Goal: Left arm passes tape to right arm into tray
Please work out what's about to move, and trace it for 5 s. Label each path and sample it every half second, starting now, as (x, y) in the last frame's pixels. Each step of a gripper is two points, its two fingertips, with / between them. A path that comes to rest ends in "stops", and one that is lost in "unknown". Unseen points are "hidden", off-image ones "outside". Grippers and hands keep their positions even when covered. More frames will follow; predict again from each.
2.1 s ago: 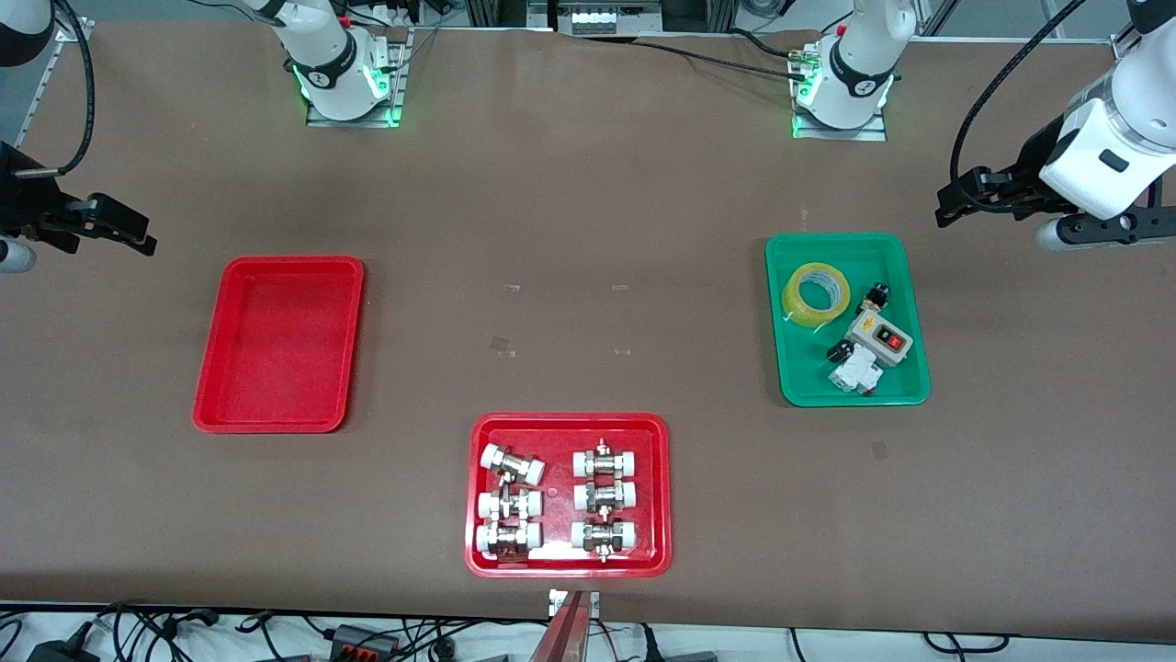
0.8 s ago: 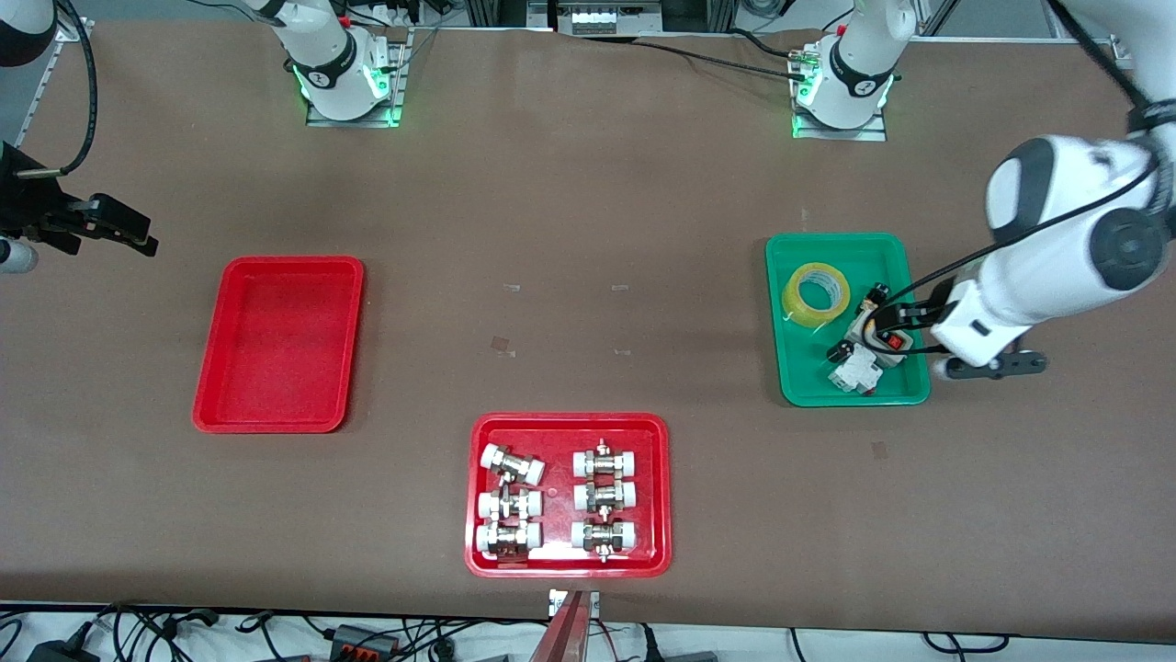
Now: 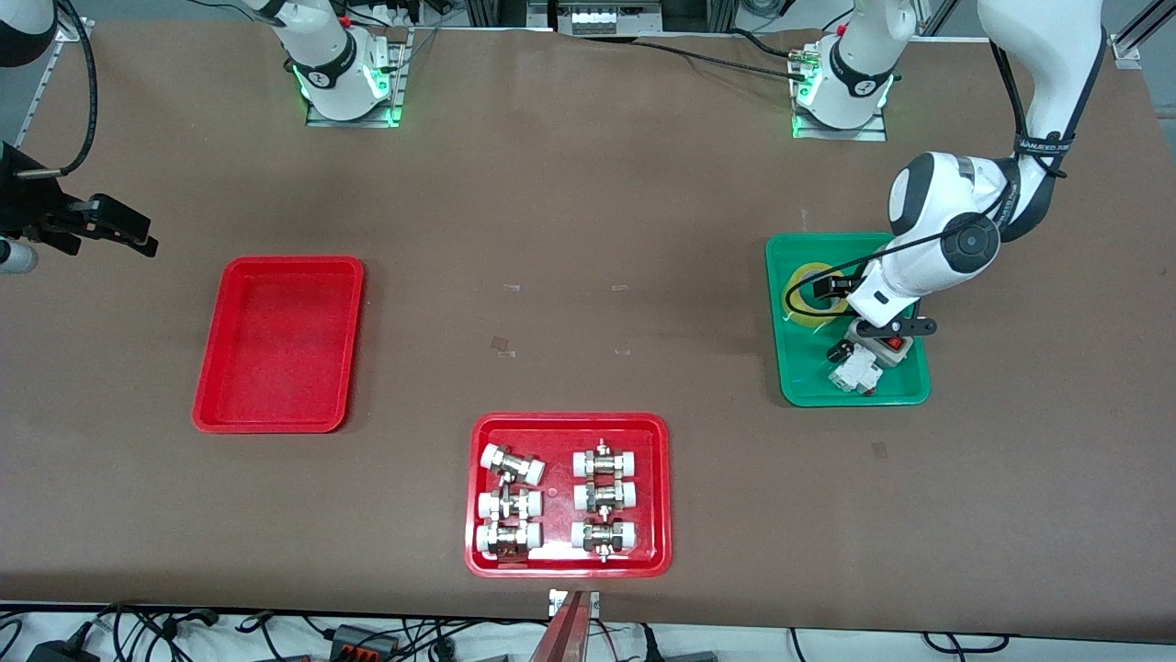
yellow tape roll: (816, 294) (816, 294) (816, 294) (811, 294) (780, 284) (748, 273) (713, 264) (643, 271) (544, 288) (517, 295) (491, 302)
robot's left gripper: (821, 296)/(869, 294) (816, 291)/(862, 288) (821, 290)/(851, 287) (831, 290)/(841, 289) (834, 282)/(844, 281) (812, 272)/(824, 272) (739, 258)/(752, 257) (664, 266)/(677, 267) (560, 290)/(572, 289) (530, 292)/(543, 289) (511, 292)/(522, 288)
robot's right gripper: (80, 248)/(151, 250) (80, 248)/(151, 250) (81, 248)/(151, 250) (81, 248)/(151, 250) (81, 248)/(152, 250) (83, 249)/(154, 251) (120, 256)/(188, 252) (231, 274)/(286, 264) (336, 283)/(371, 268) (391, 299)/(418, 275) (418, 307)/(441, 281)

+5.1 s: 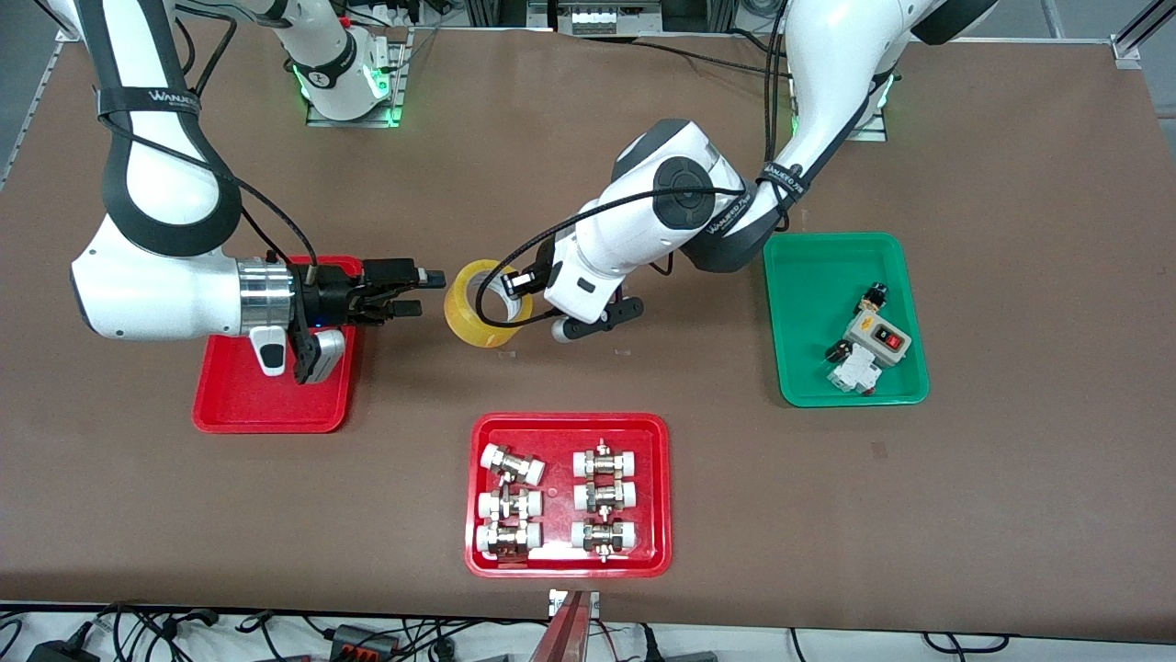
yellow tape roll: (487, 303) (476, 311) (471, 318) stops
robot's left gripper: (510, 294)/(521, 290) (501, 303)/(512, 299) (493, 308)/(505, 304) (494, 310)/(505, 306) (494, 310)/(506, 306) (495, 311)/(506, 306) (495, 311)/(506, 307) (495, 311)/(507, 307) (495, 312)/(507, 308) (495, 312)/(507, 307) (497, 326)/(537, 307)
robot's right gripper: (420, 307)/(442, 280) (432, 317)/(451, 288) (436, 324)/(453, 294) (435, 337)/(452, 307) (434, 346)/(450, 317) (439, 343)/(454, 315) (445, 341)/(458, 316) stops

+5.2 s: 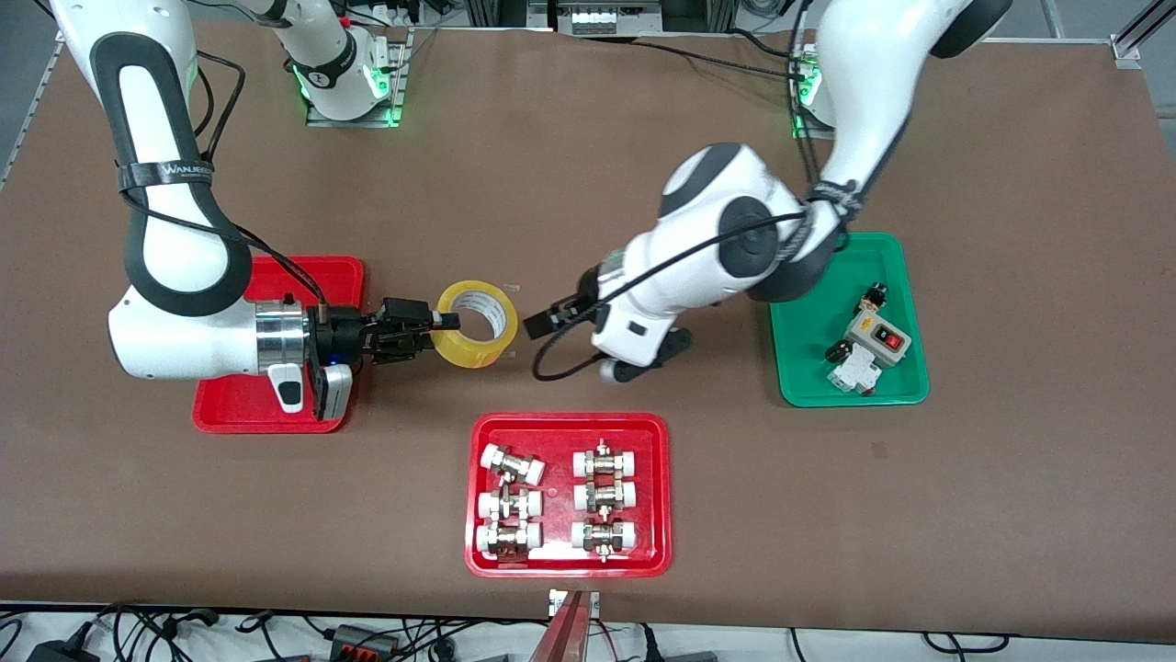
yellow tape roll: (474, 324) (409, 346) (344, 368) (315, 358) (288, 345) stops
robot's left gripper: (530, 328)/(581, 306) (685, 316)/(740, 293) (864, 291)/(921, 272) (929, 302)/(1000, 292) (969, 241)/(1046, 241) (961, 239)/(1033, 236) stops
robot's right gripper: (450, 338)/(458, 322) (431, 348)/(442, 332) (322, 376)/(333, 369) (257, 354)/(262, 351) (258, 348)/(262, 346) (265, 343)/(269, 341) (262, 342)/(270, 338) (262, 350)/(284, 339) (227, 357)/(260, 338) (169, 377)/(218, 358) (171, 346)/(228, 342)

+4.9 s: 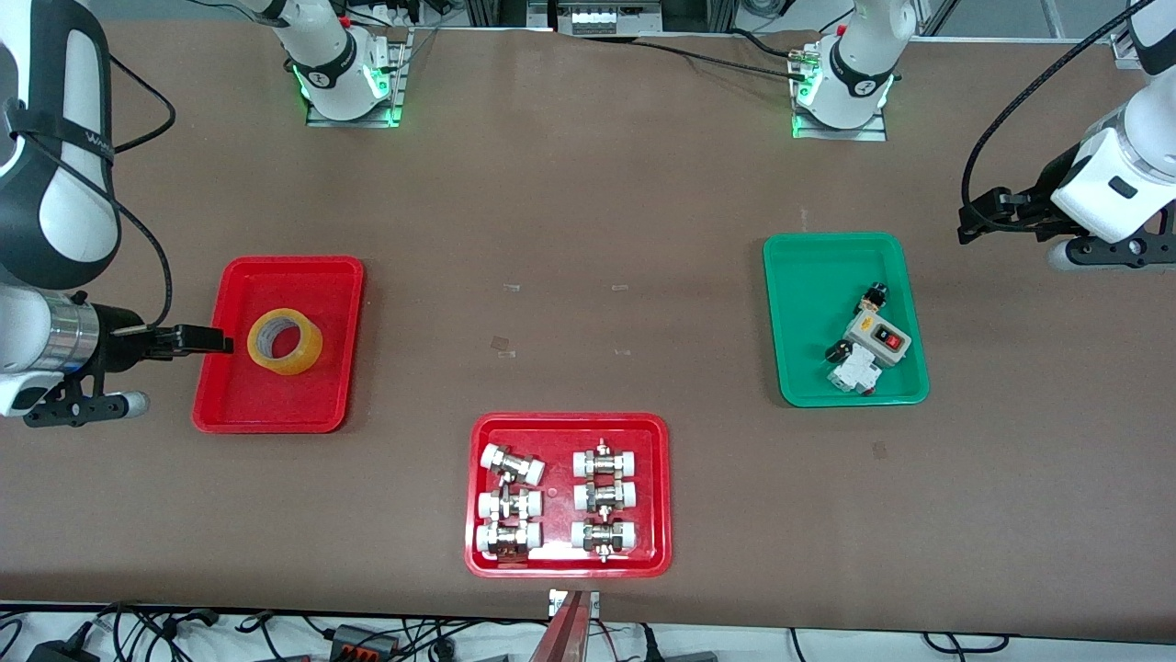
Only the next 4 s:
robot's right gripper: (172, 352)/(228, 346) (109, 330)/(176, 330) (44, 345)/(117, 349) (37, 328)/(114, 329) (64, 283)/(137, 285) (81, 253)/(152, 254) (77, 249)/(148, 250) stops

